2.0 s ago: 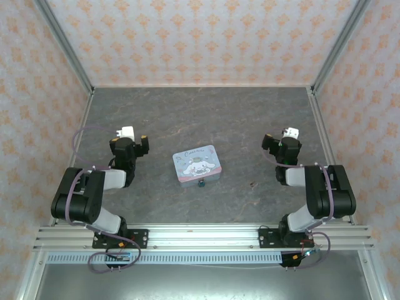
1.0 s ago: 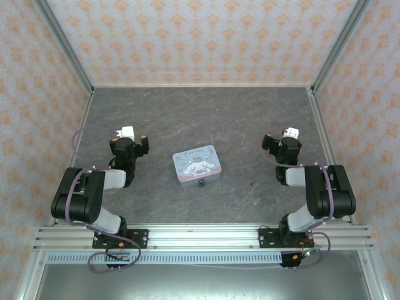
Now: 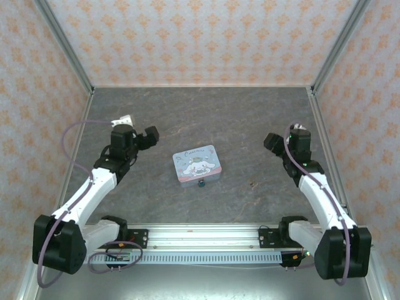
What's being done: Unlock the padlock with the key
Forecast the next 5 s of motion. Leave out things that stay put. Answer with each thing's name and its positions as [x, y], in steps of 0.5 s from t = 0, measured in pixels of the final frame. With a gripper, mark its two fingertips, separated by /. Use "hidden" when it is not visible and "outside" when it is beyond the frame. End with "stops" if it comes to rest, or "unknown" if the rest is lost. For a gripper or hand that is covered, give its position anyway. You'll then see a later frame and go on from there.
small metal key: [252, 184] hidden hidden hidden hidden hidden hidden [224, 147] [217, 148] stops
robot's left gripper: [132, 136]/[152, 129] [165, 147]/[184, 141] [169, 146]/[188, 140] [169, 145]/[187, 139] [168, 143]/[187, 137] [176, 137]/[193, 128] [194, 146]/[204, 131] [214, 148]/[219, 136] [216, 149]/[221, 135] [217, 152]/[223, 139] [217, 151]/[222, 139]
robot's right gripper: [270, 138]/[284, 145] [252, 178]/[261, 182] [252, 182]/[257, 185] [253, 184]/[256, 186] [252, 178]/[252, 178] [247, 163]/[247, 163] [236, 146]/[236, 146] [222, 149]/[222, 149] [219, 148]/[219, 148] stops

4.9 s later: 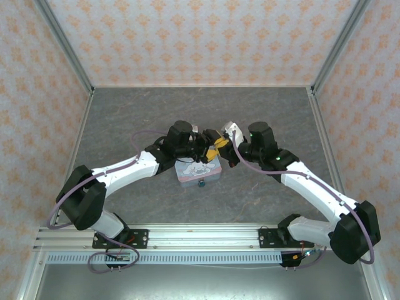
small metal key: [214, 146] [213, 147] hidden hidden hidden hidden hidden hidden hidden hidden [207, 123]
robot's left gripper: [217, 152]/[222, 139] [218, 151]/[222, 140] [218, 149]/[221, 142] [219, 147]/[220, 144] [219, 148]/[221, 144] [219, 148]/[221, 144] [219, 146]/[220, 146] [216, 147]/[216, 147] [206, 125]/[206, 125] [206, 120]/[206, 120] [206, 120]/[206, 120]
robot's right gripper: [217, 147]/[217, 147] [215, 150]/[215, 150] [215, 151]/[215, 151] [215, 150]/[215, 150] [217, 151]/[217, 151] [217, 151]/[217, 151] [218, 152]/[218, 152] [219, 154]/[223, 150] [220, 138]/[226, 136] [212, 131]/[213, 131] [208, 125]/[209, 125]

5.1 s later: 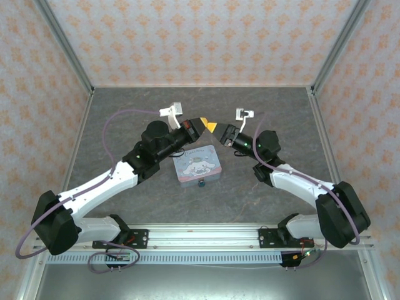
small metal key: [207, 123] hidden hidden [208, 134] [207, 134] [207, 133] [207, 133] [206, 131] stops
robot's left gripper: [206, 120]/[206, 120] [206, 120]/[206, 120] [202, 124]/[207, 121] [195, 127]/[202, 128] [203, 136]/[209, 138] [205, 137]/[209, 138] [207, 137]/[207, 137] [204, 135]/[204, 135] [205, 133]/[205, 133] stops
robot's right gripper: [208, 125]/[208, 125] [207, 126]/[207, 126] [207, 127]/[207, 127] [210, 130]/[210, 130] [209, 133]/[209, 133] [209, 131]/[209, 131] [210, 130]/[211, 129] [212, 131]/[214, 130] [209, 127]/[210, 127] stops

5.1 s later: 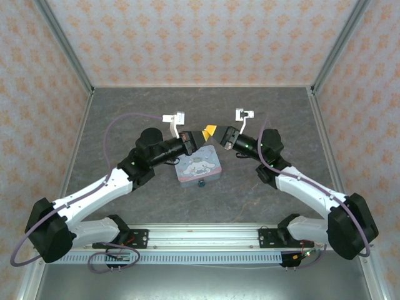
robot's left gripper: [207, 133]/[208, 133] [205, 136]/[209, 136] [186, 137]/[198, 140] [181, 137]/[195, 141] stops
robot's right gripper: [208, 128]/[208, 128] [209, 130]/[209, 130] [226, 135]/[226, 135] [244, 167]/[244, 167] [243, 168]/[246, 168] [244, 169]/[249, 168] [244, 172]/[249, 172] [244, 170]/[247, 169] [244, 168]/[249, 168] [245, 167]/[251, 167] [247, 169]/[247, 169]

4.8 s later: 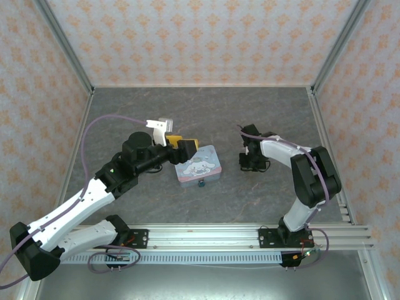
robot's left gripper: [182, 138]/[197, 141] [181, 135]/[195, 137] [184, 137]/[195, 131] [204, 142]/[212, 140] [213, 147]/[218, 145] [215, 145]/[217, 145] [211, 143]/[211, 143] [206, 143]/[206, 143] [209, 147]/[209, 147] [209, 148]/[209, 148] [197, 130]/[205, 145]
robot's right gripper: [246, 170]/[248, 170] [248, 165]/[248, 165] [230, 144]/[230, 144] [222, 149]/[222, 149] [219, 148]/[219, 148] [219, 149]/[219, 149] [223, 157]/[226, 147] [221, 157]/[223, 146] [214, 154]/[215, 147] [211, 152]/[211, 152] [215, 147]/[215, 147]

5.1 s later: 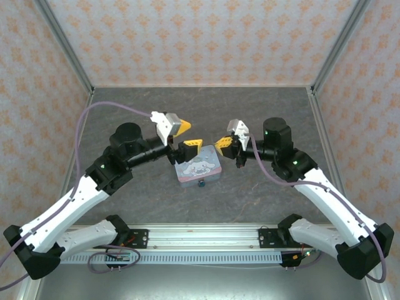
small metal key: [214, 145] hidden hidden hidden [208, 139] [211, 138] [214, 138] [214, 139] stops
robot's left gripper: [191, 126]/[202, 140] [182, 126]/[198, 121] [192, 142]/[197, 130] [200, 143]/[203, 135] [204, 140]/[204, 140] [204, 129]/[205, 129] [211, 130]/[211, 130] [214, 132]/[214, 133] [214, 134]/[214, 134] [213, 133]/[213, 133] [211, 135]/[211, 135]
robot's right gripper: [217, 145]/[217, 145] [218, 145]/[218, 145] [215, 139]/[215, 139] [212, 139]/[212, 139] [210, 141]/[210, 141] [217, 153]/[223, 141] [216, 150]/[217, 141] [213, 145]/[214, 142] [213, 144]/[213, 144] [217, 151]/[218, 142] [216, 154]/[219, 140]

